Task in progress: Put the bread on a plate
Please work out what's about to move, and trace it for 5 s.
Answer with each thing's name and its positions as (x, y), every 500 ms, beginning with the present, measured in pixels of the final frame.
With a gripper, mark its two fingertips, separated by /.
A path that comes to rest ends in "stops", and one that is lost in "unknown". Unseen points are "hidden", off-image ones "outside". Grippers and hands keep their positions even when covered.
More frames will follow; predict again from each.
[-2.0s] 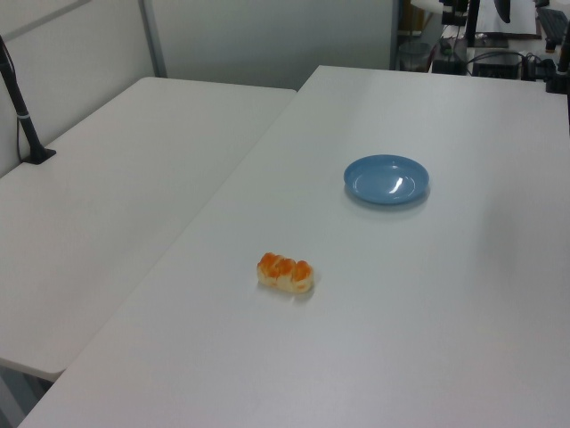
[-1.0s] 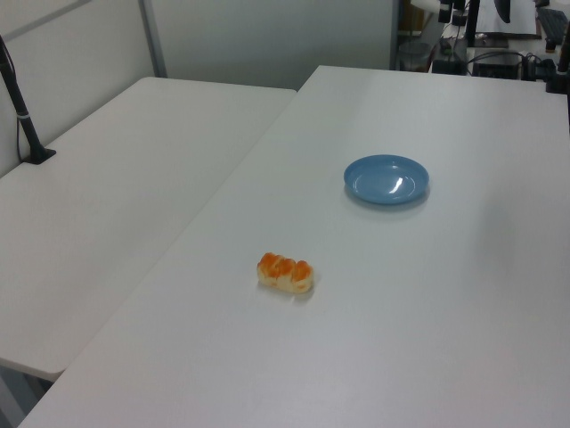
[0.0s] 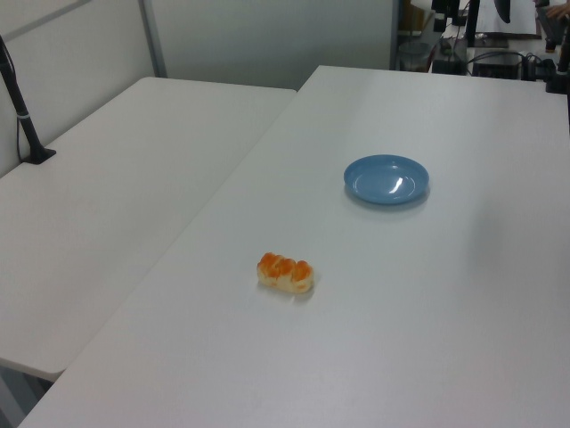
orange-topped bread roll: (285, 273) (285, 273) (285, 273) (285, 273) (285, 273) (285, 273) (285, 273) (286, 272) (288, 271) (289, 258) (303, 214)
gripper: (452, 19)/(439, 33) (446, 32)/(435, 46) (412, 70)/(400, 80) (373, 145)/(353, 156) (335, 182)/(313, 201) (296, 216)/(270, 238) (289, 248)/(263, 269) (294, 258)/(269, 281) (304, 266)/(283, 292) (295, 273)/(289, 280) (312, 224)/(307, 230)

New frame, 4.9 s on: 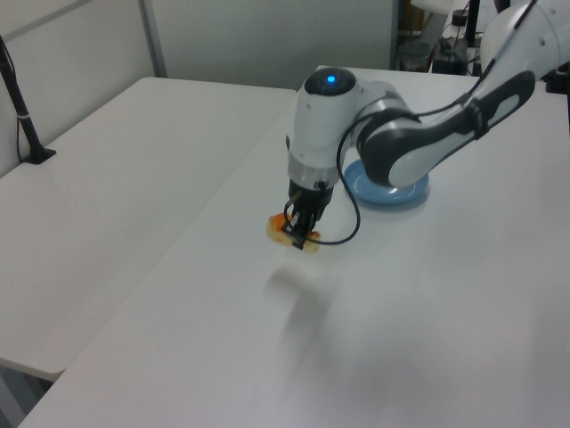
orange-topped bread roll: (293, 233) (333, 158) (360, 106) (375, 110) (383, 138) (388, 156) (389, 171) (388, 181) stops
gripper: (302, 242)/(297, 247) (342, 165)/(338, 169) (370, 112)/(367, 116) (384, 116)/(382, 120) (392, 147)/(390, 151) (398, 162)/(395, 166) (396, 166)/(390, 177) (399, 159)/(387, 180) (406, 116)/(388, 136) (419, 46)/(397, 60) (417, 36)/(397, 51)

